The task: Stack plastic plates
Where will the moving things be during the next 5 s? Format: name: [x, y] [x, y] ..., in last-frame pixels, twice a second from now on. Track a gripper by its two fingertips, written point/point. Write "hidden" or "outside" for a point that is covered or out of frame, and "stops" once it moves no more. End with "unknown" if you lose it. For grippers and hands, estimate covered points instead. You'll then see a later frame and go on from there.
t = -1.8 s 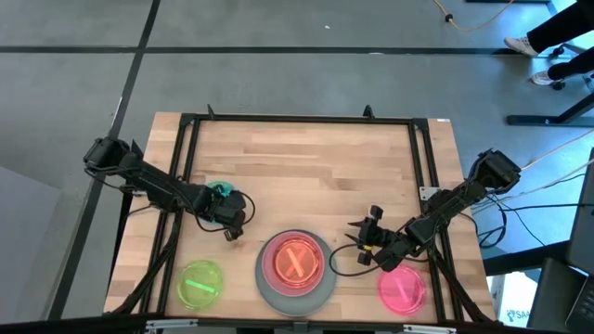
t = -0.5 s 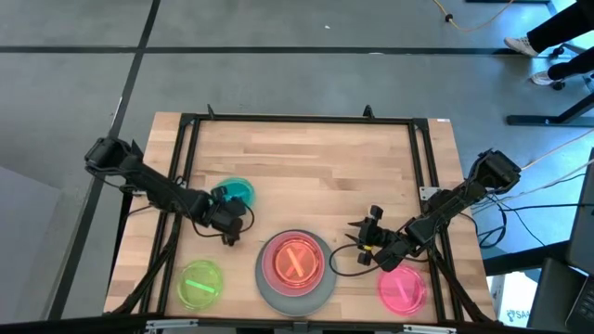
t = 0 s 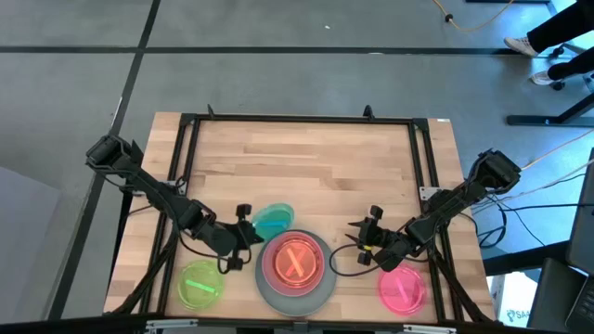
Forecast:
translucent teal plastic plate: [273, 222] [287, 250] [291, 254] [295, 259] stops
translucent pink plastic plate: [402, 289] [402, 289] [402, 289] [402, 289] [402, 289] [402, 289] [400, 289] [391, 284] [373, 278] [340, 270] [307, 262]
robot's left gripper: [263, 240]/[263, 240] [274, 267]/[274, 267] [283, 269]/[282, 271] [281, 274]/[277, 282] [281, 270]/[278, 278] [281, 270]/[278, 278] [281, 270]/[278, 278] [281, 270]/[278, 278] [281, 269]/[278, 277] [281, 269]/[278, 276] [268, 262]/[265, 270]
robot's right gripper: [346, 234]/[349, 225] [346, 234]/[348, 225] [346, 233]/[348, 224] [346, 235]/[348, 226] [367, 264]/[368, 255] [398, 270]/[401, 261] [399, 272]/[401, 263] [398, 267]/[398, 266] [382, 259]/[382, 258] [348, 248]/[348, 248] [319, 240]/[319, 240]

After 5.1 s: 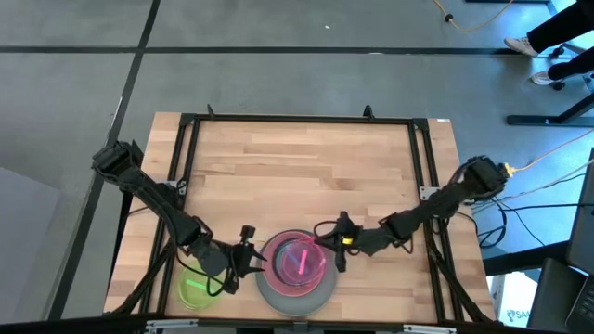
translucent green plastic plate: [200, 285] [200, 285] [200, 285] [200, 285] [200, 285] [200, 285] [202, 289] [214, 294] [234, 284] [268, 263] [279, 263]
robot's left gripper: [267, 261]/[265, 269] [267, 261]/[264, 269] [264, 257]/[262, 265] [226, 257]/[225, 264] [219, 261]/[218, 268] [219, 264]/[218, 271] [216, 266]/[215, 271] [218, 269]/[218, 269] [231, 258]/[231, 258] [260, 241]/[260, 241] [282, 239]/[282, 239]
robot's right gripper: [315, 241]/[315, 241] [310, 247]/[311, 240] [311, 254]/[311, 243] [312, 256]/[312, 245] [312, 256]/[312, 244] [313, 255]/[313, 244] [313, 255]/[313, 244] [313, 255]/[313, 244] [313, 257]/[313, 246] [317, 254]/[316, 243] [317, 252]/[317, 241]

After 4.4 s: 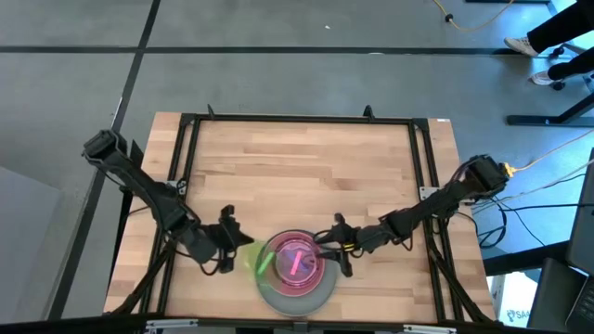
translucent green plastic plate: [266, 263] [277, 263] [287, 263] [297, 263] stops
robot's left gripper: [253, 241]/[253, 241] [281, 240]/[281, 240] [282, 242]/[282, 248] [270, 222]/[270, 228] [263, 198]/[263, 200] [248, 199]/[248, 200] [240, 191]/[240, 192] [236, 188]/[236, 189] stops
robot's right gripper: [315, 255]/[315, 244] [317, 252]/[317, 241] [318, 252]/[317, 241] [316, 248]/[317, 236] [324, 224]/[324, 213] [344, 208]/[344, 207] [367, 206]/[367, 206] [375, 206]/[375, 206] stops

